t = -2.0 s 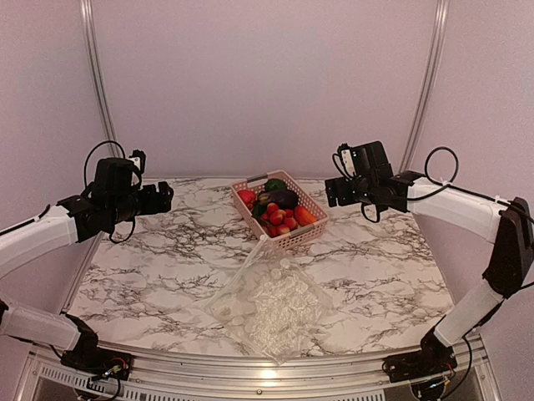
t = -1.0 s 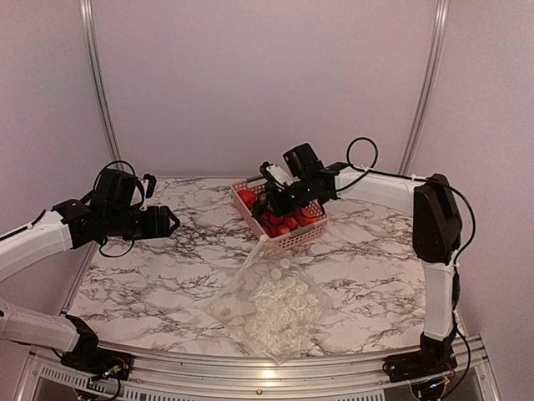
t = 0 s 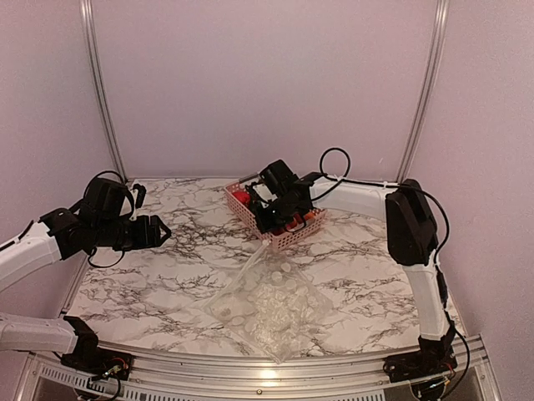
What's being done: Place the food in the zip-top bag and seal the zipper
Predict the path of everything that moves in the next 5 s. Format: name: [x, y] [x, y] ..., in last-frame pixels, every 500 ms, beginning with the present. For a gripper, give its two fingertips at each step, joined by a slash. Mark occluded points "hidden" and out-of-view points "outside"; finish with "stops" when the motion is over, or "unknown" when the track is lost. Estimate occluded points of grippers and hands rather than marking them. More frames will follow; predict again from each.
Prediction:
pink perforated basket: [275, 212] [320, 225] [355, 246] stops
clear dotted zip-top bag: [270, 302] [270, 302] [270, 302] [270, 302] [270, 303] [266, 307] [259, 315] [260, 314] [263, 315] [259, 304] [230, 235]
red tomato: [240, 199] [288, 204] [323, 221] [327, 224] hidden hidden hidden hidden hidden hidden [327, 224]
bunch of small red fruits: [281, 222] [319, 235] [350, 257] stops
orange-red mango: [305, 216] [342, 233] [376, 258] stops
robot's left gripper: [149, 237]/[170, 233] [156, 239]/[176, 234] [174, 245]/[194, 240] [185, 257]/[205, 253] [191, 266]/[211, 261] [196, 273]/[216, 269] [205, 269]/[221, 268] [209, 275]/[221, 275] [216, 278]/[225, 281] [227, 286]/[227, 286] [208, 211]/[208, 211]
robot's right gripper: [259, 228]/[260, 228] [293, 234]/[293, 234] [325, 251]/[325, 251] [299, 252]/[314, 249] [265, 262]/[285, 253] [263, 272]/[279, 264] [266, 275]/[266, 275] [259, 259]/[259, 259] [258, 262]/[258, 262] [255, 257]/[256, 256] [243, 178]/[259, 175]

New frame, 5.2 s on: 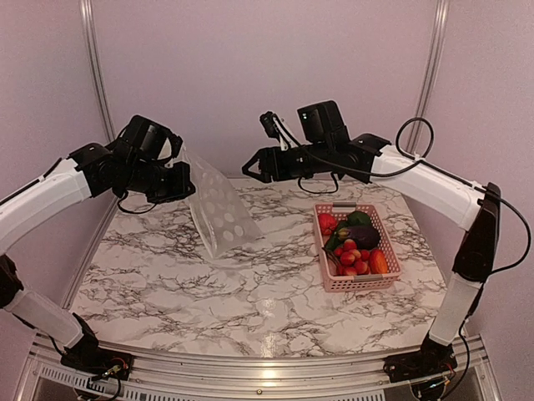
clear dotted zip-top bag: [219, 210] [237, 227] [244, 218] [247, 213] [246, 209] [236, 199] [216, 193] [185, 193] [205, 210] [224, 224] [225, 226]
robot's left gripper: [194, 191]/[194, 191] [225, 207]/[225, 207] [232, 198]/[232, 198] [226, 196]/[236, 191] [226, 202]/[237, 198] [204, 192]/[204, 192] [196, 187]/[196, 187] [168, 185]/[168, 185] [209, 213]/[209, 213] [220, 212]/[220, 212] [221, 214]/[221, 214]
robot's right gripper: [243, 171]/[258, 170] [235, 190]/[250, 190] [234, 197]/[246, 197] [243, 192]/[243, 192] [240, 187]/[240, 187] [260, 182]/[260, 182] [248, 176]/[260, 176] [296, 188]/[306, 188] [335, 206]/[350, 201] [335, 224]/[358, 215] [337, 240]/[361, 226]

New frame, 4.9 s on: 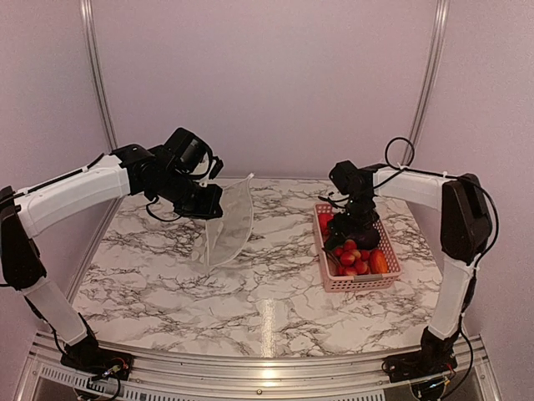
clear dotted zip-top bag: [225, 226] [225, 226] [227, 227] [231, 226] [241, 225] [249, 221] [254, 215] [257, 212] [258, 212] [254, 210] [254, 206]
purple eggplant: [360, 236] [364, 236] [366, 231] [347, 202] [297, 165] [266, 156] [261, 167] [259, 192] [256, 223] [252, 230] [251, 232]
robot's left gripper: [220, 214]/[220, 214] [222, 215]/[222, 215] [224, 216]/[224, 216] [229, 213]/[229, 213] [241, 210]/[241, 210] [246, 201]/[246, 201] [247, 192]/[247, 192] [244, 191]/[244, 191] [246, 191]/[246, 191] [245, 190]/[245, 190] [239, 192]/[244, 189]
robot's right gripper: [337, 240]/[361, 226] [342, 243]/[364, 226] [349, 222]/[359, 215] [340, 191]/[351, 186] [289, 147]/[299, 147] [271, 125]/[279, 128] [271, 146]/[280, 148] [256, 166]/[268, 164] [251, 178]/[270, 176] [255, 174]/[277, 172] [273, 190]/[273, 190]

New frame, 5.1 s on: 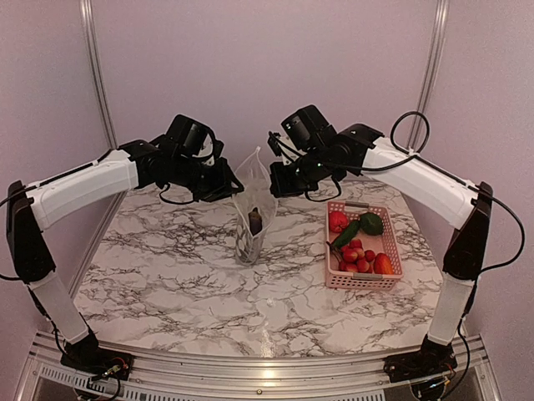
clear dotted zip-top bag: [254, 206] [250, 206] [233, 206] [224, 207] [232, 208] [234, 208] [234, 207] [233, 206] [233, 206] [241, 206] [249, 206]
purple eggplant: [251, 232] [249, 232] [232, 233] [220, 235] [222, 236] [222, 236] [222, 235] [223, 235] [223, 235] [232, 235] [240, 236]
green cucumber: [345, 235] [345, 235] [345, 235] [345, 235] [345, 235] [345, 235] [345, 235] [346, 235] [347, 232] [326, 196] [305, 160]
robot's left gripper: [236, 193]/[242, 189] [234, 198]/[234, 198] [216, 189]/[216, 189] [217, 202]/[217, 202] [231, 195]/[231, 195] [232, 192]/[232, 192] [229, 191]/[229, 191] [224, 192]/[224, 192] [223, 191]/[223, 191] [227, 192]/[227, 192] [239, 190]/[239, 190]
robot's right gripper: [273, 190]/[273, 190] [269, 190]/[269, 190] [266, 176]/[278, 177] [318, 186]/[329, 188] [345, 205]/[358, 208] [351, 213]/[364, 221] [350, 217]/[361, 225] [349, 225]/[359, 233] [349, 224]/[357, 231] [345, 183]/[354, 189] [308, 124]/[319, 128]

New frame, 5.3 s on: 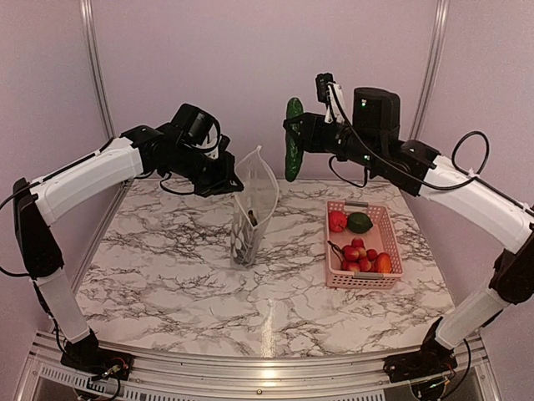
green cucumber: [294, 140] [274, 147] [267, 176] [261, 205] [255, 231] stops
robot's right gripper: [286, 123]/[297, 124] [265, 132]/[276, 132] [256, 146]/[267, 146] [249, 166]/[260, 166] [247, 171]/[270, 171] [295, 133]/[320, 136] [345, 159]/[368, 165] [346, 183]/[367, 188] [335, 211]/[353, 213] [329, 208]/[346, 210] [328, 212]/[345, 213]

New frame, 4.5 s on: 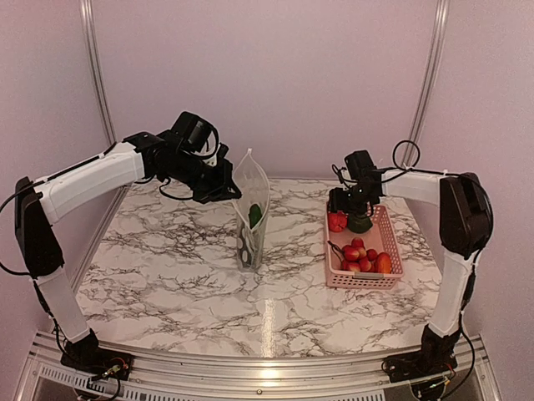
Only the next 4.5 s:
red tomato: [337, 221] [336, 221] [335, 221] [337, 221] [342, 192] [308, 160] [275, 146] [254, 163] [250, 179] [252, 185]
robot's right gripper: [329, 208]/[346, 210] [328, 211]/[345, 213] [326, 216]/[345, 218] [328, 219]/[344, 220] [336, 198]/[352, 201] [299, 164]/[314, 167] [262, 146]/[276, 149] [242, 170]/[255, 172] [242, 177]/[255, 180] [245, 186]/[259, 187]

